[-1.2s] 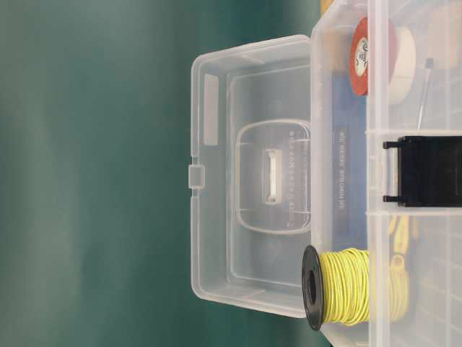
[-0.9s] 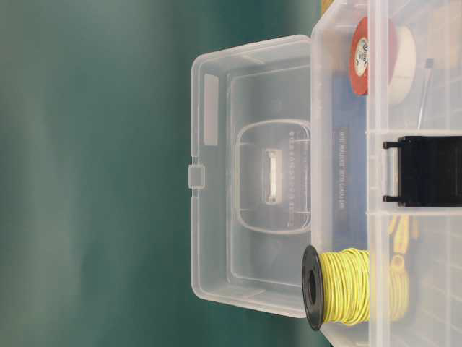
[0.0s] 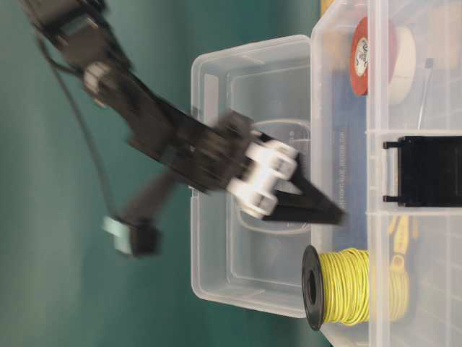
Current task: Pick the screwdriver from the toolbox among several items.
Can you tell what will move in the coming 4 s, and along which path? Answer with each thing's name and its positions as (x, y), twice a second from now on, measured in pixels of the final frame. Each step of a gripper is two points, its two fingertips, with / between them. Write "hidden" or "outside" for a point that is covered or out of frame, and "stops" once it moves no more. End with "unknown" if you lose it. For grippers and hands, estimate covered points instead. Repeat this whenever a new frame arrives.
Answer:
yellow and black screwdriver: (408, 187) (391, 189) (345, 194) hidden hidden hidden hidden hidden hidden
black robot gripper: (344, 218)/(341, 213) (404, 218)/(393, 212) (358, 210)/(352, 203) outside outside outside (459, 265)/(452, 254) outside outside

